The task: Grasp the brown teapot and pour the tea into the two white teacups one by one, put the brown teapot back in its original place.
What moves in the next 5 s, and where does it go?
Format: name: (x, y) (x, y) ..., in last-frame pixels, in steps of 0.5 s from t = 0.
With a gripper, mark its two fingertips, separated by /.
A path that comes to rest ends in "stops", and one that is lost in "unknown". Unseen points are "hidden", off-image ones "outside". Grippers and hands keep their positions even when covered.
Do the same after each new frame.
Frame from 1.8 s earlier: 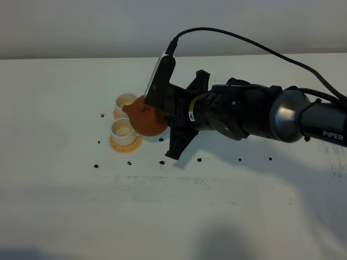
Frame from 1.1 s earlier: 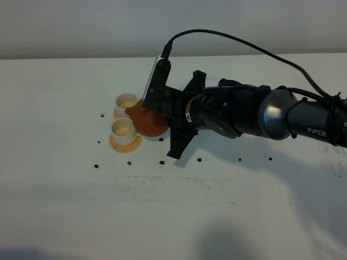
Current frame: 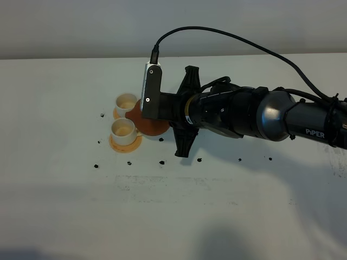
brown teapot: (151, 116) (152, 115) (153, 114) (154, 113) (154, 112) (152, 111) (149, 110) (150, 109) (151, 108) stops
black robot gripper: (170, 122)/(171, 114) (171, 120)/(171, 112) (171, 118)/(171, 110) (172, 117)/(172, 109) (173, 115)/(172, 107) (171, 113)/(170, 105) (168, 112)/(167, 104) (168, 111)/(167, 103) (169, 110)/(167, 102) (169, 108)/(167, 100) (169, 106)/(167, 98)

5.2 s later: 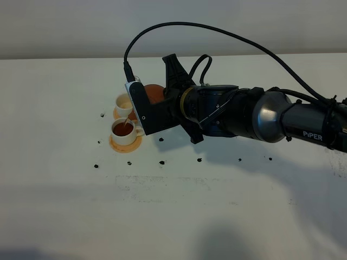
brown teapot: (152, 105) (152, 105) (152, 105) (151, 109) (151, 110) (149, 108) (156, 134) (160, 145) (162, 149) (162, 112) (160, 92)
black robot gripper: (170, 105)/(167, 97) (170, 104)/(167, 97) (169, 106)/(167, 98) (169, 112)/(168, 104) (168, 117)/(169, 108) (166, 119)/(170, 111) (172, 146)/(176, 138) (174, 157)/(179, 150) (176, 161)/(180, 154) (177, 124)/(181, 117) (175, 102)/(179, 95)

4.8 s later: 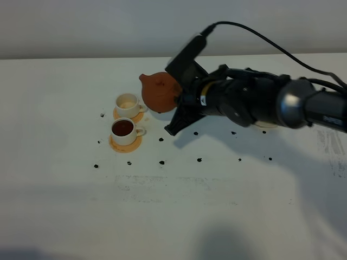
brown teapot: (161, 93) (157, 91) (153, 90) (149, 80) (151, 83) (154, 89) (155, 89) (156, 87) (157, 84) (156, 83) (151, 84)
black robot gripper: (176, 103)/(179, 96) (173, 100)/(177, 92) (170, 98)/(173, 90) (167, 88)/(169, 80) (169, 89)/(171, 81) (172, 93)/(172, 85) (173, 91)/(172, 84) (173, 88)/(172, 81) (174, 85)/(172, 78) (173, 84)/(172, 76) (169, 84)/(167, 76)

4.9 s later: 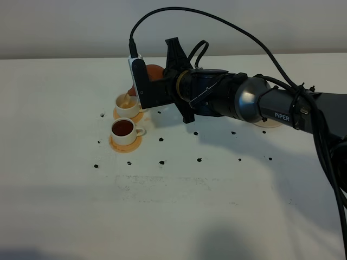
brown teapot: (151, 84) (152, 83) (153, 81) (152, 76) (151, 73) (149, 73) (145, 75) (145, 75) (145, 75) (146, 74) (147, 73)
black robot gripper: (169, 84)/(167, 77) (170, 82)/(167, 74) (171, 80)/(168, 73) (170, 75)/(167, 68) (168, 71)/(165, 64) (167, 71)/(163, 64) (163, 73)/(160, 66) (163, 73)/(160, 66) (163, 73)/(160, 66) (164, 72)/(160, 65) (164, 70)/(160, 63)

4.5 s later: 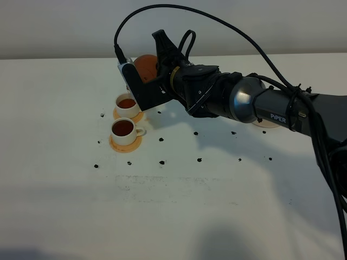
brown teapot: (146, 74) (147, 73) (148, 72) (149, 71) (149, 71) (148, 71) (147, 74) (146, 76) (169, 65) (173, 85) (176, 100)
black robot gripper: (164, 71)/(160, 64) (164, 70)/(160, 63) (165, 68)/(160, 61) (165, 67)/(160, 60) (165, 67)/(160, 60) (165, 67)/(160, 61) (164, 71)/(160, 65) (164, 76)/(163, 68) (183, 75)/(187, 68) (185, 99)/(189, 92) (186, 114)/(190, 108)

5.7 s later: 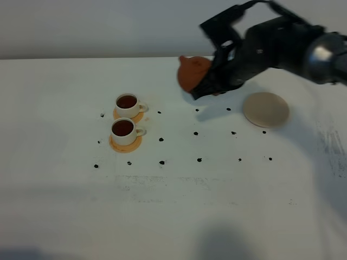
brown teapot: (196, 75) (258, 85) (263, 96) (266, 100) (268, 102) stops
black robot gripper: (207, 91)/(212, 86) (266, 103)/(273, 100) (270, 114)/(277, 111) (272, 118)/(279, 115) (273, 120)/(279, 118) (272, 121)/(284, 118) (275, 117)/(295, 113) (283, 111)/(303, 107) outside outside outside

